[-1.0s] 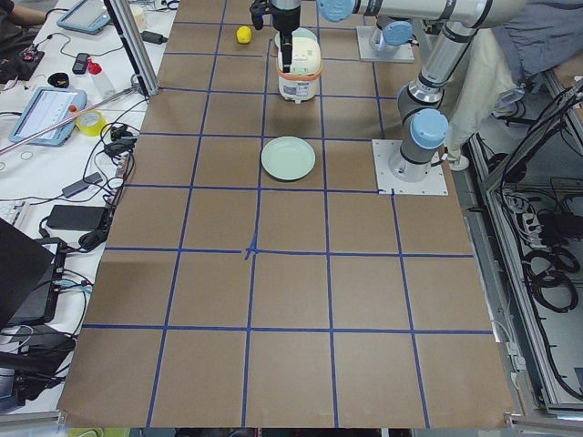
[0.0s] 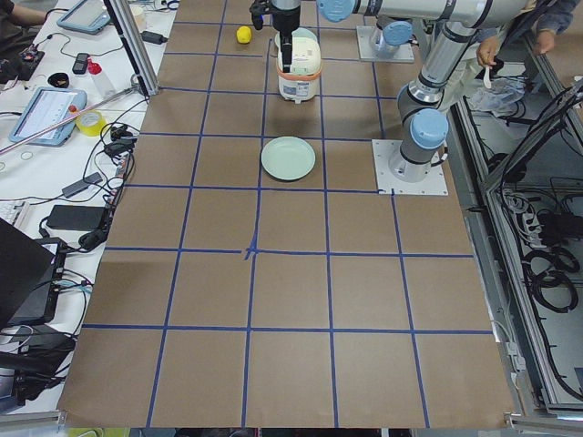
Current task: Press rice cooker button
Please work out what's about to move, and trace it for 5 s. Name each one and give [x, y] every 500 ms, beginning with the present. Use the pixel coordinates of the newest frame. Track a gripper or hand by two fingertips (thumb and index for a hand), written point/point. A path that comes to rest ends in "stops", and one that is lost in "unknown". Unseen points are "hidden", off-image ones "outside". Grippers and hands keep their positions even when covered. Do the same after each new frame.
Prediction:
right gripper: [287, 34]/[287, 32] [287, 34]/[287, 32] [289, 34]/[289, 32] [291, 34]/[291, 32] [295, 36]/[295, 34] [296, 38]/[296, 37] [296, 40]/[296, 38] [297, 41]/[297, 39] [297, 41]/[297, 39] [294, 39]/[294, 37] [290, 36]/[290, 34]
hand on the left: [493, 65]/[486, 66] [464, 97]/[457, 97] [469, 132]/[462, 132] [477, 168]/[471, 168] [474, 213]/[468, 213] [520, 319]/[513, 318] [558, 401]/[549, 399] outside outside outside outside
hand on the right: [534, 49]/[536, 54] [523, 88]/[525, 91] [530, 138]/[529, 143] [538, 189]/[535, 196] [574, 231]/[576, 236] outside outside outside outside outside outside

